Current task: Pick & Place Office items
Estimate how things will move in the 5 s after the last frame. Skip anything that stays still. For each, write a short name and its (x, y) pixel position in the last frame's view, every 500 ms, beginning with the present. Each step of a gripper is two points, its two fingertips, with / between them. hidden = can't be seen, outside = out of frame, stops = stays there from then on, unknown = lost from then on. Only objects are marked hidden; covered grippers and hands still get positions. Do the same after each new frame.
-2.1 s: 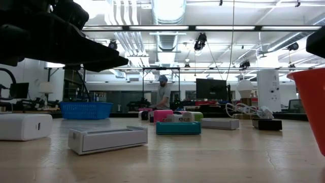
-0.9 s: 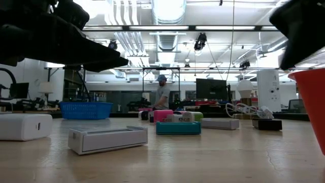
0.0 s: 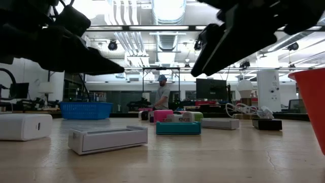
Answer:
teal battery charger: (178, 128) (178, 128) (178, 128) (178, 128) (171, 124) (146, 101) (129, 78) (142, 76) (151, 72) (143, 66) (137, 62)
robot's left gripper: (123, 71)/(117, 69) (109, 66)/(104, 60) (109, 66)/(104, 60) (108, 68)/(103, 62) (108, 68)/(103, 62) (108, 68)/(103, 62) (110, 55)/(101, 43) (122, 50)/(117, 27) (126, 67)/(124, 50) (132, 66)/(132, 53) (132, 67)/(133, 55)
robot's right gripper: (208, 73)/(195, 75) (202, 88)/(190, 95) (196, 120)/(186, 121) (186, 133)/(179, 131) (189, 131)/(182, 130) (156, 107)/(153, 107) (142, 83)/(146, 79) (155, 72)/(159, 64) (157, 80)/(159, 70) (146, 69)/(148, 58) (144, 68)/(146, 57)

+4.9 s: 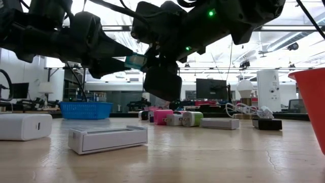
teal battery charger: (137, 62) (136, 62) (137, 62) (137, 63) (137, 64) (136, 65) (130, 68) (123, 71) (116, 76) (106, 84) (98, 92)
robot's left gripper: (132, 67)/(133, 54) (132, 64)/(133, 58) (136, 59)/(136, 57) (136, 61)/(136, 59) (136, 62)/(136, 60) (134, 62)/(134, 60) (123, 63)/(123, 61) (117, 70)/(118, 68) (111, 71)/(113, 70) (102, 84)/(104, 84) (96, 86)/(99, 87)
robot's right gripper: (144, 68)/(146, 57) (143, 68)/(146, 58) (143, 67)/(146, 56) (143, 68)/(145, 57) (136, 72)/(142, 48) (143, 72)/(149, 46) (151, 76)/(157, 52) (162, 19)/(168, 17) (222, 9)/(219, 18) (225, 10)/(222, 17) (220, 4)/(217, 12)

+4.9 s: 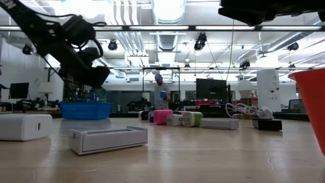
teal battery charger: (99, 91) (95, 94) (92, 97) (90, 100) (90, 108) hidden hidden hidden hidden hidden hidden
robot's left gripper: (97, 87)/(100, 87) (90, 92)/(92, 92) (88, 94)/(90, 94) (89, 94)/(91, 95) (92, 103)/(93, 104) (95, 106)/(96, 107) (95, 106)/(96, 107) (97, 102)/(99, 104) (101, 92)/(103, 94) (122, 88)/(119, 90) (136, 85)/(130, 89)

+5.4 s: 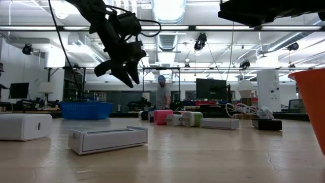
robot's left gripper: (138, 84)/(132, 87) (142, 82)/(133, 86) (143, 92)/(130, 97) (149, 99)/(136, 106) (154, 103)/(142, 109) (147, 108)/(136, 113) (148, 109)/(137, 114) (146, 116)/(135, 120) (146, 116)/(137, 119) (144, 116)/(139, 118) (141, 115)/(136, 117)

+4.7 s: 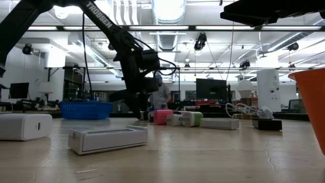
black and white USB plug: (144, 115) (141, 111) (148, 87) (149, 60) (143, 40) (143, 24) (152, 29) (156, 27) (157, 24) stops
robot's left gripper: (145, 116)/(140, 118) (139, 111)/(135, 113) (150, 87)/(148, 87) (149, 60)/(148, 59) (144, 44)/(143, 42) (145, 27)/(145, 24) (155, 37)/(155, 34) (160, 29)/(159, 26) (160, 29)/(159, 26) (160, 30)/(159, 27) (162, 27)/(161, 24)
robot's right gripper: (224, 11)/(220, 17) (224, 12)/(220, 17) (224, 14)/(220, 19) (223, 11)/(220, 17) (211, 2)/(208, 11) (175, 8)/(177, 17) (160, 7)/(163, 15) (160, 15)/(163, 22) (160, 17)/(163, 24) (160, 17)/(162, 24) (157, 14)/(159, 22)

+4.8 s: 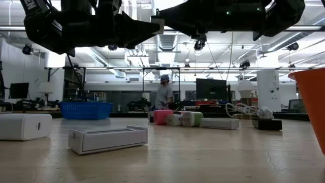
black and white USB plug: (158, 25) (159, 25) (159, 24) (160, 24) (159, 27) (158, 28) (158, 30) (159, 35) (162, 41) (198, 41) (233, 42)
robot's left gripper: (160, 30)/(159, 27) (162, 28)/(162, 26) (162, 29)/(161, 26) (162, 28)/(162, 26) (162, 32)/(161, 30) (162, 31)/(161, 29) (162, 34)/(161, 33) (161, 47)/(157, 43) (151, 74)/(144, 73) (148, 78)/(141, 78) (148, 78)/(141, 78)
robot's right gripper: (160, 14)/(162, 22) (155, 16)/(158, 23) (155, 15)/(157, 21) (153, 16)/(156, 22) (145, 23)/(147, 27) (145, 26)/(147, 28) (145, 27)/(147, 29) (146, 29)/(147, 32) (148, 35)/(149, 37) (161, 43)/(159, 46) (201, 49)/(194, 56)

